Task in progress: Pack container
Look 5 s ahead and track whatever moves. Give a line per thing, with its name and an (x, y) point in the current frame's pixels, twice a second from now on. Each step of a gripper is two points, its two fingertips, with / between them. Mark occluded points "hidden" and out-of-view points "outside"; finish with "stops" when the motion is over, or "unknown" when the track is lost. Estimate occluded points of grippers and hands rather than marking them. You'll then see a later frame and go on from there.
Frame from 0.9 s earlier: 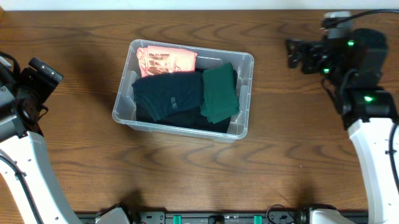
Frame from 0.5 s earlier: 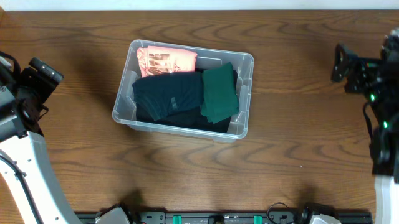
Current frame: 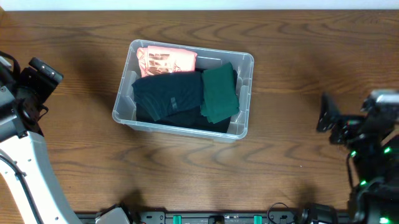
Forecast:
robot's left gripper: (26, 97)/(49, 68) (26, 97)/(49, 68) (26, 97)/(49, 68) (26, 97)/(49, 68) (26, 97)/(49, 68) (27, 97)/(49, 68) (45, 109)/(77, 86) (85, 130)/(120, 121) (96, 141)/(129, 134) (101, 144)/(132, 137) (105, 144)/(135, 138)
robot's right gripper: (324, 97)/(366, 99) (300, 131)/(336, 129) (294, 135)/(328, 134) (291, 136)/(323, 135) stops

